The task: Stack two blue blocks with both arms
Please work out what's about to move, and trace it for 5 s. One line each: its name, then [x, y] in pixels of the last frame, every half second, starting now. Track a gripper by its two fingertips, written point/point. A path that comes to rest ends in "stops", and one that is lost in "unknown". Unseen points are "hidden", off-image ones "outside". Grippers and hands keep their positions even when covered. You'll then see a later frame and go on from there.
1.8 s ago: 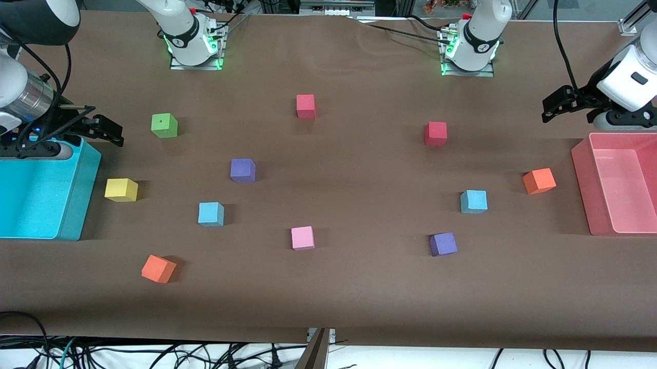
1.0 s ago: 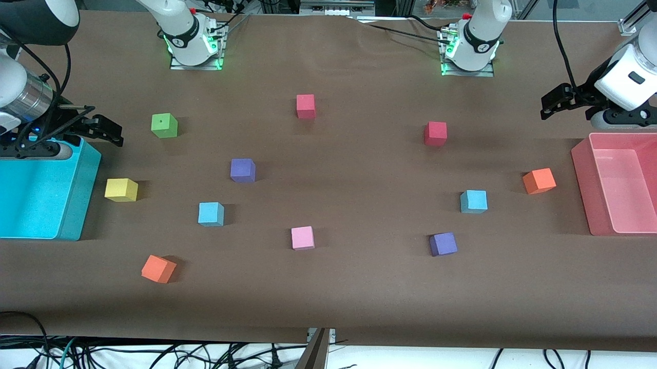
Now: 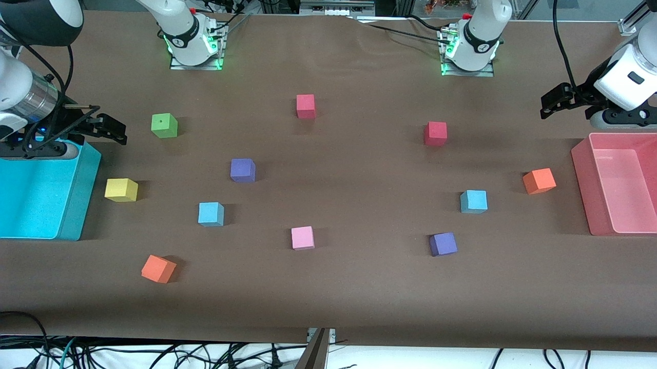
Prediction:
light blue block: [210, 213] [210, 213] [210, 213] [210, 213] [210, 213] [210, 213] [210, 213] [210, 213] [236, 200] [275, 180] hidden
robot's left gripper: [544, 114]/[585, 114] [543, 114]/[585, 114] [543, 114]/[585, 114] [544, 114]/[585, 114] [544, 114]/[585, 114] [544, 114]/[585, 114] [544, 114]/[585, 114] [544, 114]/[585, 114] [544, 114]/[585, 114] [544, 114]/[585, 114] [537, 132]/[576, 132]
robot's right gripper: [85, 142]/[123, 142] [101, 151]/[138, 150] [107, 158]/[143, 157] [149, 180]/[182, 177] [181, 214]/[210, 212] [188, 218]/[216, 216] [195, 218]/[222, 216] [204, 220]/[220, 218] [203, 213]/[220, 210] [264, 177]/[282, 177] [295, 170]/[310, 169]

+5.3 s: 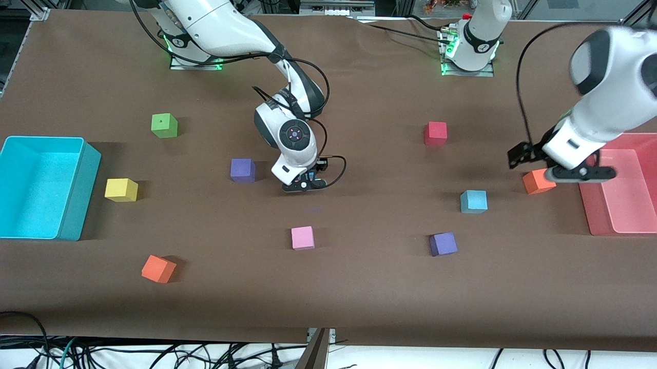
light blue block: [473, 201] [473, 201] [473, 201] [473, 201] [473, 202] [421, 186] [366, 172] [310, 163] hidden hidden hidden
robot's left gripper: [512, 165]/[546, 165] [484, 195]/[514, 196] [463, 197]/[491, 199] [458, 198]/[485, 200] [466, 200]/[483, 201] [438, 181]/[457, 180] [355, 165]/[373, 162] [311, 161]/[328, 157] [301, 165]/[317, 161] [299, 166]/[316, 162] [296, 162]/[312, 158]
robot's right gripper: [298, 172]/[314, 171] [292, 176]/[321, 174] [255, 162]/[287, 156] [248, 161]/[273, 144] [270, 157]/[287, 135] [273, 165]/[286, 141] [278, 174]/[290, 150] [287, 175]/[298, 150] [293, 170]/[302, 146] stops

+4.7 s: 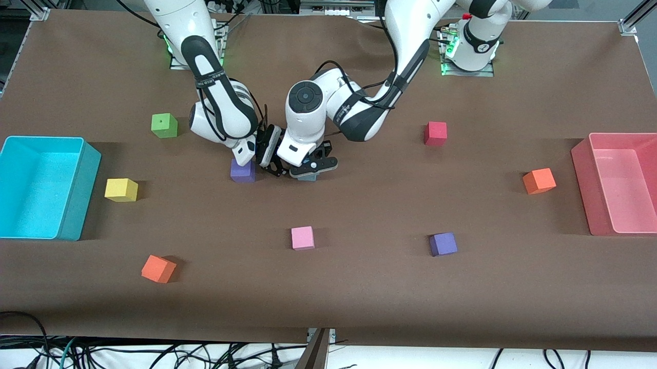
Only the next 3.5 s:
robot's left gripper: [297, 164]/[314, 160] [297, 162]/[313, 158] [292, 162]/[319, 156] [307, 165]/[337, 156] [407, 167]/[441, 156] [514, 126]/[553, 121] [546, 109]/[587, 105] [545, 109]/[586, 105]
robot's right gripper: [293, 171]/[302, 147] [293, 171]/[301, 147] [293, 171]/[301, 147] [291, 171]/[300, 147] [277, 168]/[288, 144] [243, 158]/[254, 132] [177, 147]/[195, 125] [96, 152]/[134, 147]

